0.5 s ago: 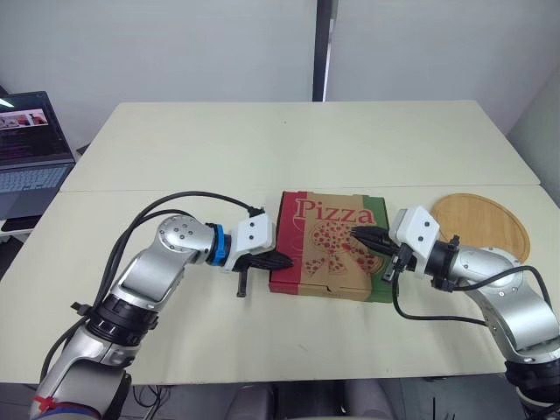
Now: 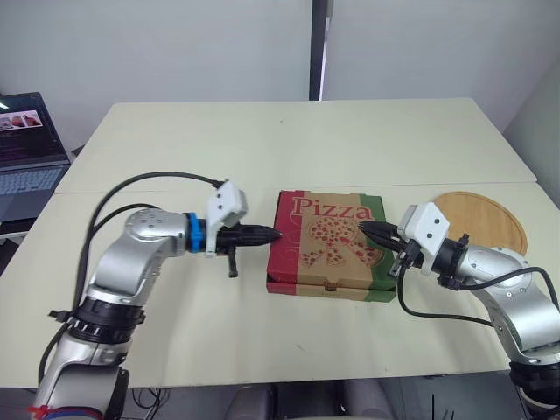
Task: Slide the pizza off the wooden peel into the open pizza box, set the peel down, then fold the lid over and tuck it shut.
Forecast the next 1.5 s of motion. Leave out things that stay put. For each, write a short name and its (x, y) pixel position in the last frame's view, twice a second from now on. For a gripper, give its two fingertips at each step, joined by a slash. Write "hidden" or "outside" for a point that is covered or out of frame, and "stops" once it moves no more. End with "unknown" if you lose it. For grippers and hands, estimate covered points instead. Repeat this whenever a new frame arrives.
left gripper: (281, 235)/(281, 233) (177, 240)/(175, 237) (143, 267)/(141, 264) (138, 267)/(136, 265)
right gripper: (359, 227)/(360, 223) (437, 225)/(437, 221) (471, 256)/(473, 254) (482, 258)/(484, 255)

